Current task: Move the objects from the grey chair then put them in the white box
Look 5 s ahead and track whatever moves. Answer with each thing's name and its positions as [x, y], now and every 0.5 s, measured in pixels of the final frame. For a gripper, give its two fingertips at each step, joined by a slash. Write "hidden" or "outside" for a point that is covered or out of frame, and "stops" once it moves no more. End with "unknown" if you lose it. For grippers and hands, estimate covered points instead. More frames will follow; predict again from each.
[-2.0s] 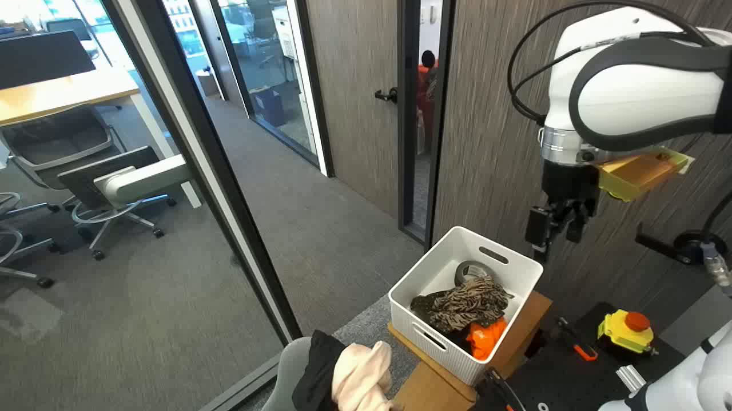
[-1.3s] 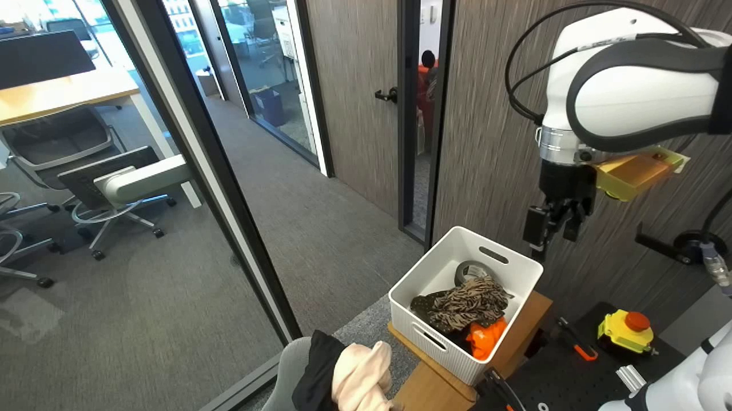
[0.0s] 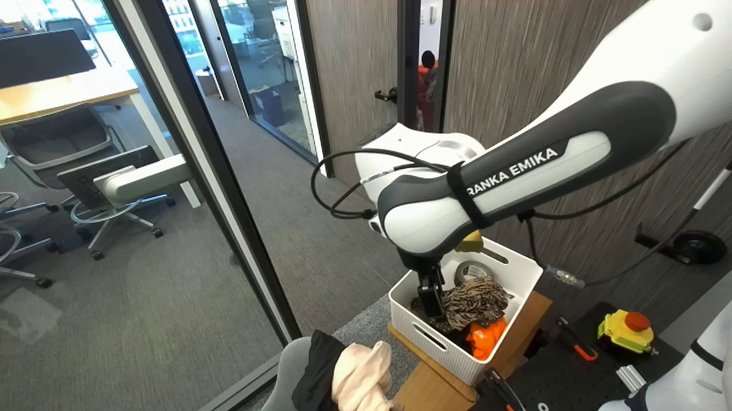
gripper: [440, 283]/[443, 317] [402, 309]/[419, 347] [352, 332]/[376, 365] [323, 358]/[345, 389] [302, 394]/outside outside outside [292, 398]/outside [297, 396]/outside [298, 388]/outside [301, 384]/outside

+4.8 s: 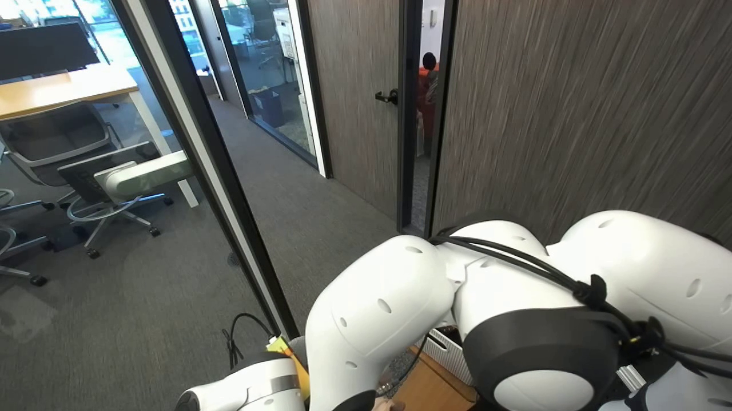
black cloth: hidden hidden hidden hidden hidden [329, 373] [333, 349] [358, 297] [385, 250] [423, 239] [457, 243]
gripper: [299, 385]/outside [301, 383]/outside [307, 385]/[322, 407] [315, 392]/[318, 397] [318, 390]/[321, 394] [335, 365]/[337, 368] [335, 336]/[337, 339] [354, 269]/[355, 272] [391, 231]/[392, 234] [430, 218]/[430, 221] [465, 222]/[464, 224]

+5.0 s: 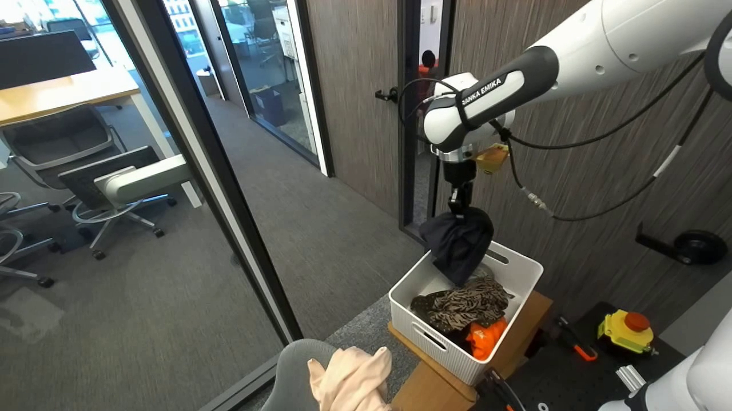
black cloth: [457, 243] [471, 257] [482, 270] [480, 281] stops
gripper: [465, 222]/[464, 224] [484, 239]/[482, 240] [485, 255]/[483, 256] [484, 254]/[476, 258] [481, 244]/[466, 252] [453, 234]/[443, 247] [413, 248]/[412, 270] [382, 281]/[393, 307] [354, 321]/[374, 349] [335, 358]/[358, 389] [322, 385]/outside

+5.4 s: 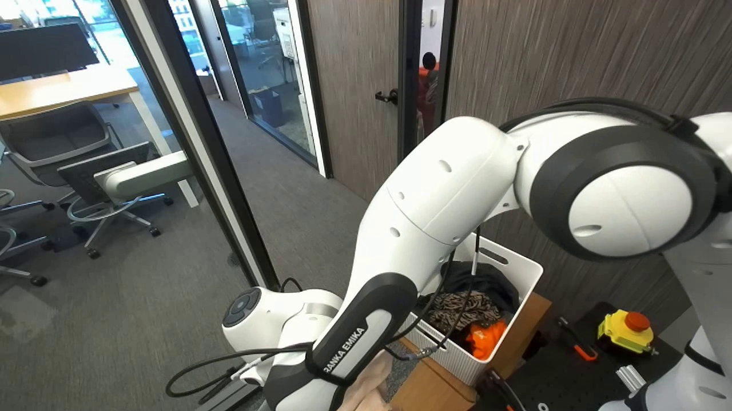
gripper: [317, 394]/outside [325, 387]/outside [330, 383]/outside [329, 384]/outside [333, 388]/[350, 408] [339, 394]/[343, 399] [339, 394]/[343, 398] [342, 394]/[346, 398] [343, 392]/[346, 396] stops

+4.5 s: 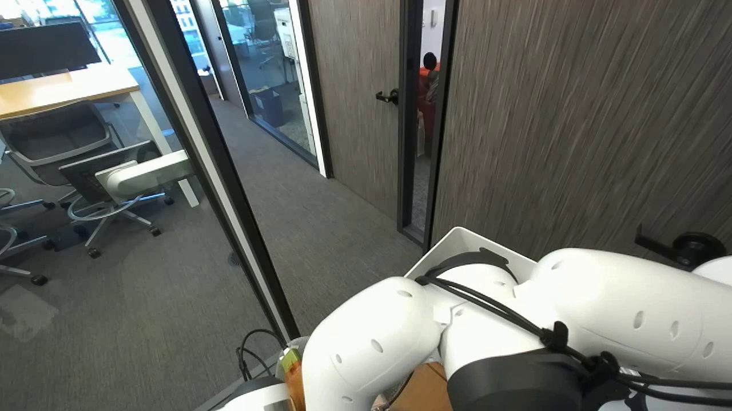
peach cloth: [351, 385] [353, 386] [355, 388] [358, 387] [358, 382] [361, 362] [393, 329] [446, 292] [498, 260] [528, 240] [486, 252]
gripper: [343, 390]/[346, 395] [346, 388]/[348, 393] [345, 389]/[346, 394] [344, 389]/[345, 394] [341, 386]/[341, 391] [345, 357]/[344, 362] [380, 312]/[378, 316] [433, 273]/[431, 277] [497, 242]/[494, 245] [531, 221]/[527, 223] [472, 236]/[469, 237]

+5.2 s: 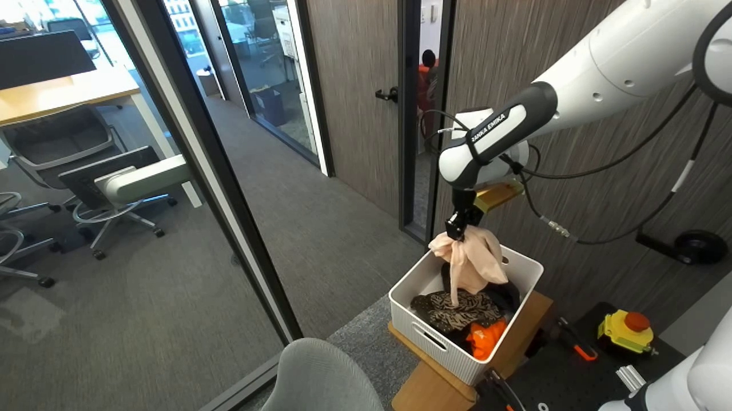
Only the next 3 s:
peach cloth: [470, 260] [470, 270] [471, 273] [470, 284] [469, 292] stops
gripper: [466, 242]/[463, 244] [466, 256]/[464, 258] [465, 262]/[462, 264] [472, 259]/[459, 267] [495, 250]/[474, 262] [521, 236]/[501, 254] [546, 219]/[524, 240]

